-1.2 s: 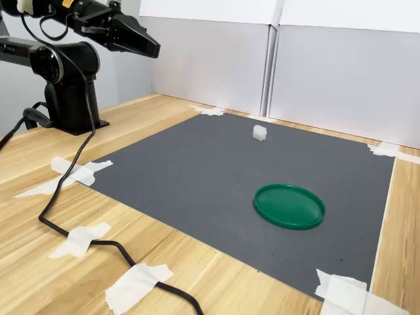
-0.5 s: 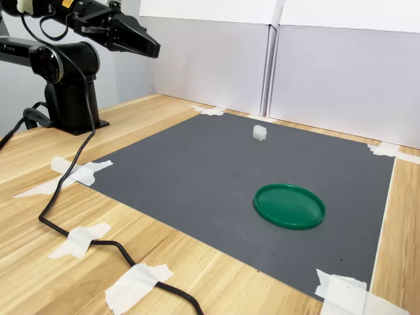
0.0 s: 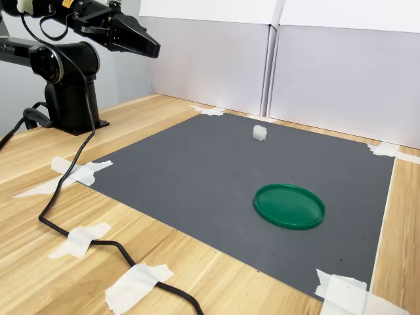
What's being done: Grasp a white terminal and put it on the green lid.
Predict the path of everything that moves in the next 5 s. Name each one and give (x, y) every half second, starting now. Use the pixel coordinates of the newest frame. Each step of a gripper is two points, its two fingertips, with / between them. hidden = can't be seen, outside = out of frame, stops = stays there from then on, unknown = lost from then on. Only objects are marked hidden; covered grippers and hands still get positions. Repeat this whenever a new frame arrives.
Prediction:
black robot gripper: (156, 52)/(158, 50) (156, 52)/(158, 50) (155, 60)/(158, 58) (152, 63)/(155, 61) (155, 56)/(158, 54) (188, 77)/(193, 71) (228, 94)/(235, 82) (247, 118)/(255, 105) (252, 137)/(260, 124) (254, 141)/(260, 131) (259, 137)/(262, 130)

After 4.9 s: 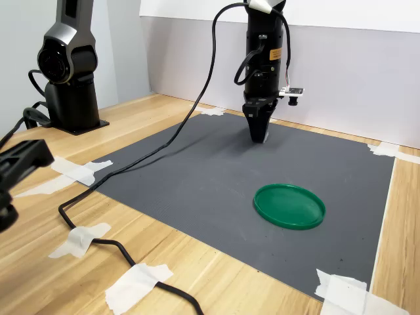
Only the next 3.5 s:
white terminal block: (261, 135) (265, 120) (272, 145) (281, 184) (275, 190) stops
black robot gripper: (258, 140)/(261, 134) (262, 127)/(265, 121) (268, 152)/(270, 144) (284, 190)/(287, 175) (283, 159)/(291, 140) (261, 92)/(272, 76) (206, 80)/(215, 58) (150, 69)/(159, 40)

